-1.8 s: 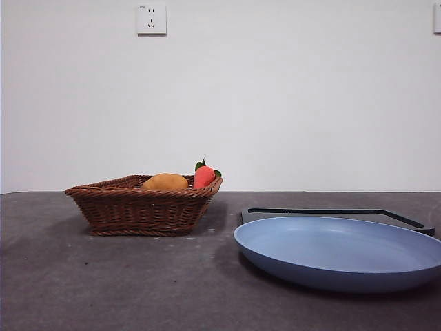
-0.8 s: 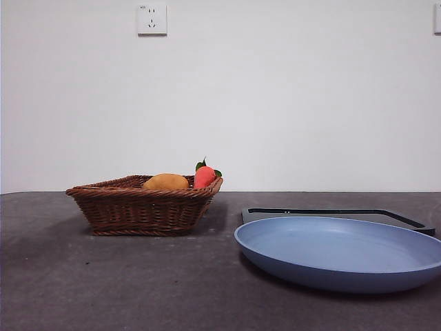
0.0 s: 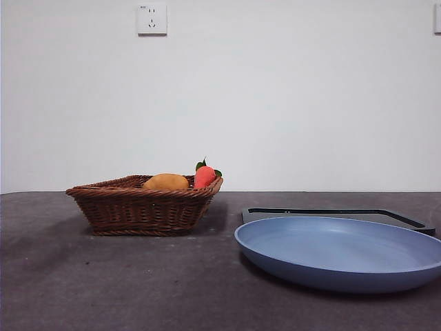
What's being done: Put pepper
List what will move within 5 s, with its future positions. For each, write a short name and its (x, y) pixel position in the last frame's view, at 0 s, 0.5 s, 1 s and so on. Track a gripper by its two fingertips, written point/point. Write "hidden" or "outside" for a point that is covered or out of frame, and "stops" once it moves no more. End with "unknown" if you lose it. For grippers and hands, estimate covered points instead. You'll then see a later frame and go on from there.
blue plate: (342, 254) (342, 254) (341, 253) (343, 219) (360, 133) (379, 80) (381, 72) (381, 72) (367, 119) (342, 133) (318, 145)
green pepper: hidden hidden hidden hidden hidden hidden hidden (147, 191) (158, 90) (232, 111) (301, 131)
left gripper: outside outside outside outside (73, 98)/(118, 73) (131, 166)/(174, 160) (131, 212)/(169, 209) (139, 200)/(160, 199) (146, 91)/(172, 94) (215, 114)/(246, 119) (280, 136)/(318, 143)
right gripper: outside outside (402, 243)/(435, 251) (411, 208)/(430, 218) (419, 150)/(435, 162) outside outside outside (439, 105)/(440, 119) (413, 124)/(422, 133) (388, 142)/(403, 146)

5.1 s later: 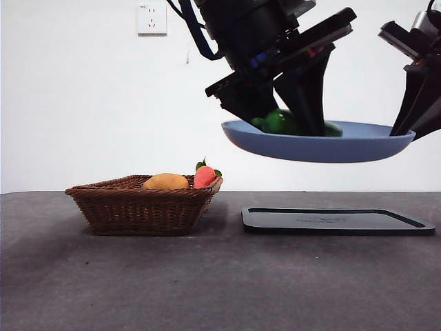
blue plate: (318, 141) (322, 144) (327, 159) (327, 190) (326, 204) (326, 209) stops
green pepper: (298, 127) (317, 133) (328, 150) (329, 187) (329, 203) (329, 207) stops
left gripper: (274, 131)/(320, 141) (283, 131)/(324, 134) (286, 48)/(318, 34) outside outside outside outside outside outside outside outside
right gripper: (389, 139)/(404, 144) (396, 140)/(410, 148) (398, 154)/(409, 161) (385, 188)/(390, 195) (381, 203)/(387, 209) (381, 188)/(397, 194) (383, 46)/(403, 58) outside outside outside outside

